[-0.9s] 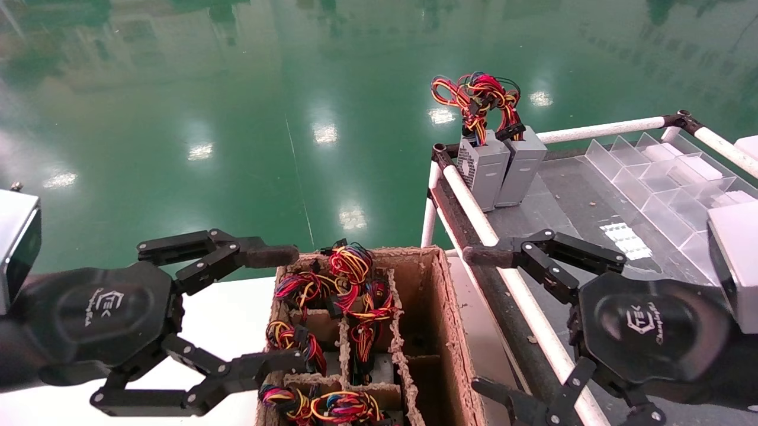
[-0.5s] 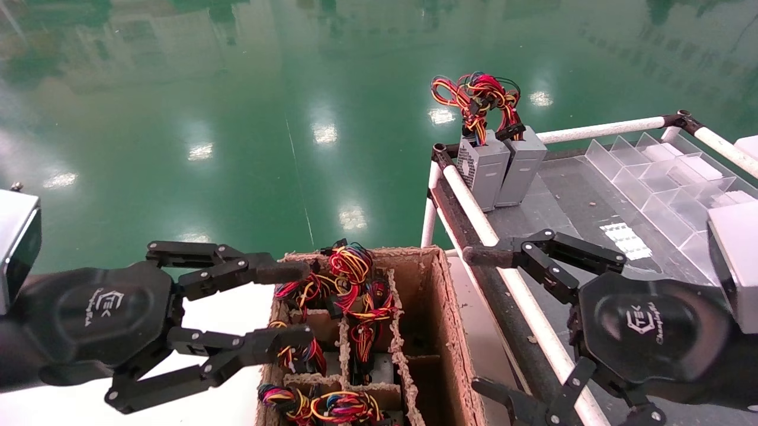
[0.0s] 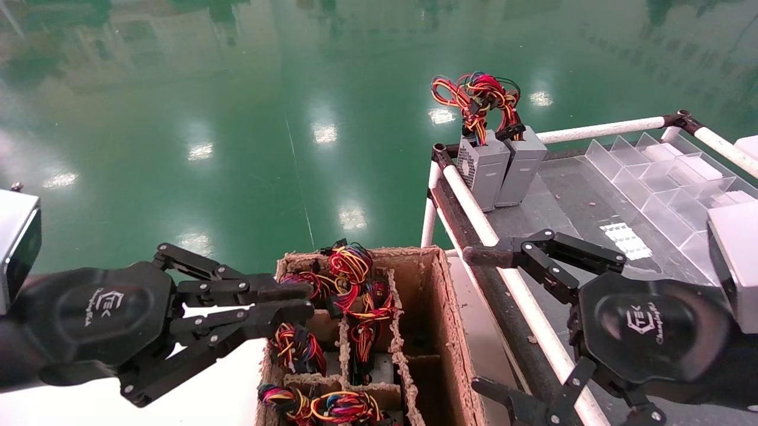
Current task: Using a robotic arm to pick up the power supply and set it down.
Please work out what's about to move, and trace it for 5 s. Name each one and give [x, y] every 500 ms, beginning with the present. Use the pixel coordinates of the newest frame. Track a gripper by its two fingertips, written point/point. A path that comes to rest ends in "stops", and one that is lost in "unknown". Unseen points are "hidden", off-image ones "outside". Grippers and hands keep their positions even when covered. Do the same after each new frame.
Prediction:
grey power supply with colored cables: hidden hidden hidden hidden hidden hidden hidden hidden hidden [385, 420] [410, 380]
robot's left gripper: [312, 316]/[312, 288] [313, 305]/[313, 298] [313, 307]/[313, 296] [310, 325]/[310, 280] [299, 355]/[300, 258] [288, 373]/[291, 247] stops
robot's right gripper: [457, 384]/[464, 279] [448, 379]/[459, 294] outside/[411, 382] outside outside outside outside outside outside outside [401, 362]/[402, 358]

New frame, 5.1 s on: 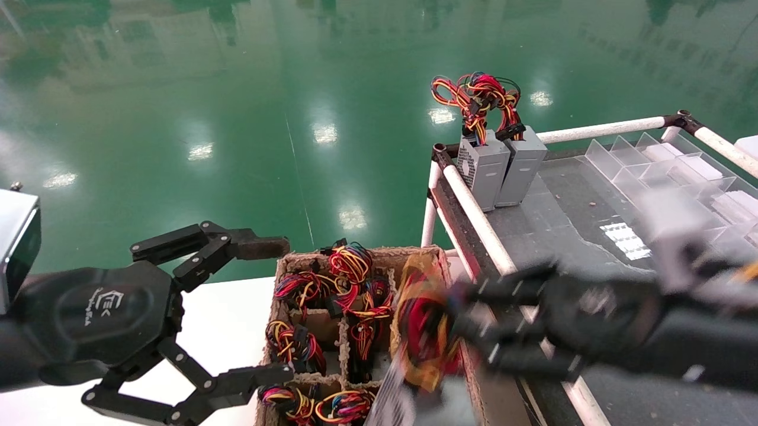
grey power supply with colored cables: [418, 367] [522, 227] [551, 211] [561, 226] [552, 219] [531, 198] [509, 176] [500, 175] [497, 182] stops
robot's right gripper: [419, 321]/[420, 317] [530, 163]/[532, 161] [603, 147]/[605, 145] [597, 168]/[599, 167] [539, 162]/[541, 160] [510, 135]/[512, 134] [507, 118]/[509, 117] [492, 117]/[494, 116] [486, 124]/[489, 122] [482, 125]/[493, 117] [477, 113]/[502, 92]

